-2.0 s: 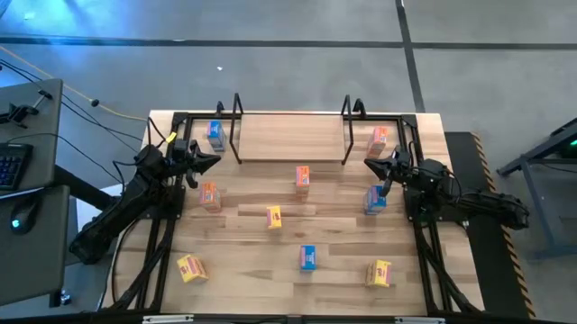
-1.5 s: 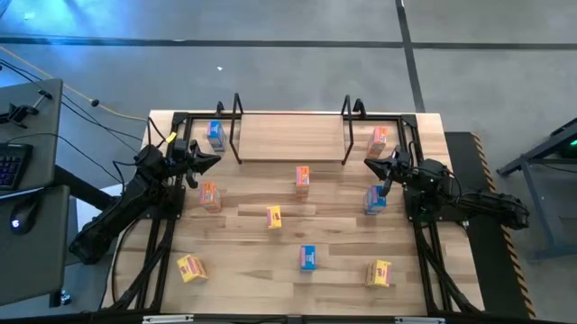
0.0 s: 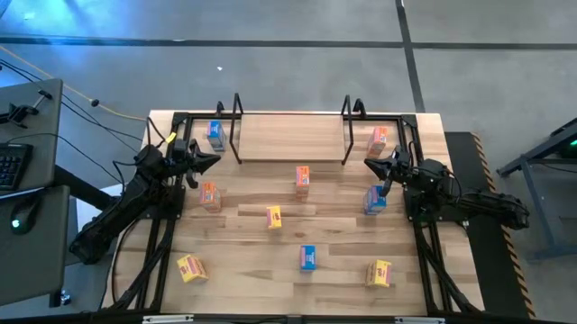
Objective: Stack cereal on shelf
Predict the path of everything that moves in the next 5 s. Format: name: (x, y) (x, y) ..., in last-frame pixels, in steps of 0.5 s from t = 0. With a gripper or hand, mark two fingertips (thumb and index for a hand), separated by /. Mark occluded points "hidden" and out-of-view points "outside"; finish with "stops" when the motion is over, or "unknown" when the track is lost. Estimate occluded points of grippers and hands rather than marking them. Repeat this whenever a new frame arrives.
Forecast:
orange cereal box: (378, 141) (378, 141) (378, 141) (378, 141) (378, 141) (378, 141) (378, 142) (379, 142) (380, 142) (377, 128) (374, 109)
robot's right gripper: (364, 161)/(364, 161) (364, 161)/(364, 161) (364, 160)/(364, 160) (370, 149)/(370, 149) (382, 135)/(383, 135) (373, 137)/(388, 135) (367, 131)/(384, 132) (369, 130)/(387, 131) (373, 132)/(391, 130) (374, 137)/(388, 135) (376, 130)/(386, 128)

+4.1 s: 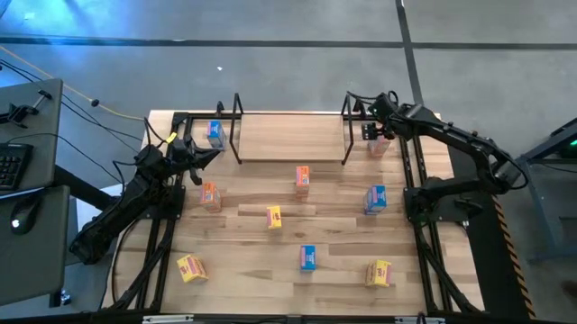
orange cereal box: (380, 142) (376, 124) (373, 106) (364, 93) (329, 103) (294, 113) (287, 114) stops
gloved hand on the right: outside outside outside outside outside (307, 303)/(308, 284) (305, 303)/(305, 282) (300, 305)/(300, 283) (299, 309)/(301, 288) (322, 307)/(325, 287) (322, 307)/(323, 289)
robot's right gripper: (372, 133)/(391, 131) (375, 137)/(387, 135) (378, 123)/(387, 121) (356, 85)/(366, 79) (298, 102)/(300, 92) (285, 117)/(286, 108) (283, 117)/(284, 108) (279, 119)/(280, 105) (275, 114)/(276, 100) (305, 103)/(305, 102) (298, 111)/(298, 111)

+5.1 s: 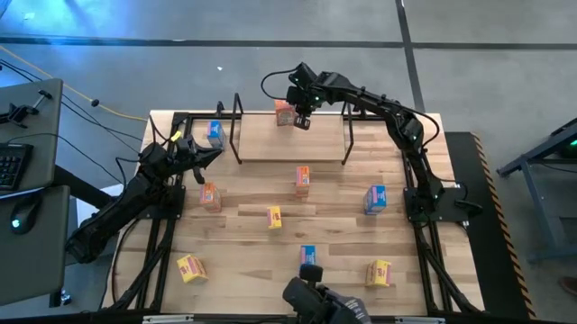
robot's right gripper: (296, 112)/(296, 111) (294, 117)/(294, 117) (278, 126)/(278, 126) (303, 166)/(303, 166) (337, 230)/(351, 225) (366, 267)/(388, 267) (371, 275)/(394, 276) (367, 271)/(388, 272) (371, 269)/(383, 269) (359, 248)/(369, 246) (324, 163)/(330, 155)

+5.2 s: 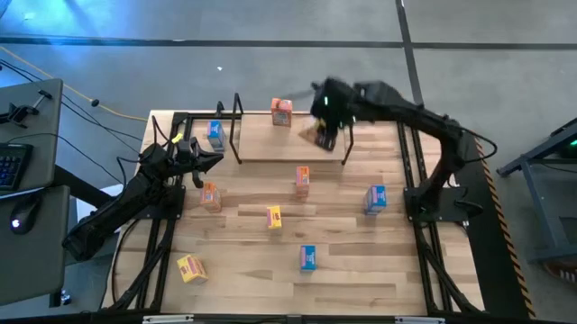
yellow cereal box: (315, 133) (311, 118) (306, 115) stops
gloved hand on the right: outside (344, 315)/(347, 298) (336, 308)/(339, 289) (341, 311)/(344, 292) (353, 319)/(358, 302) (348, 310)/(350, 293) (349, 318)/(353, 301) outside outside outside outside
robot's right gripper: (317, 131)/(321, 122) (313, 118)/(314, 110) (308, 117)/(309, 108) (302, 113)/(304, 99) (322, 109)/(323, 107) (315, 106)/(316, 105) (314, 108)/(316, 105) (333, 149)/(343, 138) (364, 185)/(379, 180) (372, 196)/(388, 195) (372, 194)/(386, 194)

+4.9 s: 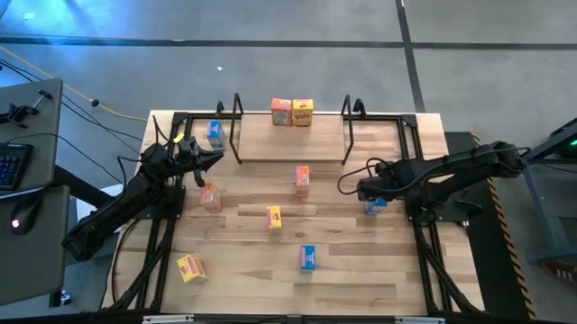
blue cereal box: (375, 200) (374, 195) (340, 150) (329, 133) (327, 124) (324, 115) stops
robot's left gripper: (223, 154)/(223, 155) (223, 154)/(223, 155) (223, 154)/(223, 155) (223, 154)/(223, 155) (223, 154)/(223, 155) (223, 154)/(223, 155) (223, 155)/(223, 155) (223, 155)/(223, 155) (221, 148)/(221, 148) (212, 137)/(215, 139) (207, 133)/(220, 138)
robot's right gripper: (372, 195)/(387, 194) (373, 193)/(382, 191) (341, 151)/(348, 143) (327, 112)/(328, 102) (323, 116)/(324, 107) (322, 117)/(322, 107) (322, 115)/(322, 102) (322, 107)/(323, 101) (322, 124)/(322, 124) (335, 145)/(335, 145) (336, 149)/(336, 149)

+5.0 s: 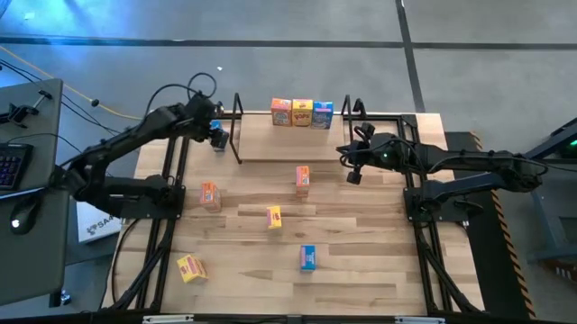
blue cereal box: (216, 136) (216, 134) (215, 132) (214, 130) (214, 130) (215, 129) (214, 128) (214, 128) (210, 120) (223, 100) (258, 133)
robot's left gripper: (207, 133)/(220, 138) (205, 130)/(219, 135) (206, 128)/(220, 133) (203, 126)/(217, 131) (205, 128)/(218, 132) (204, 127)/(217, 131) (203, 124)/(220, 129) (204, 126)/(217, 130) (203, 115)/(211, 118) (210, 91)/(217, 97) (254, 126)/(257, 135)

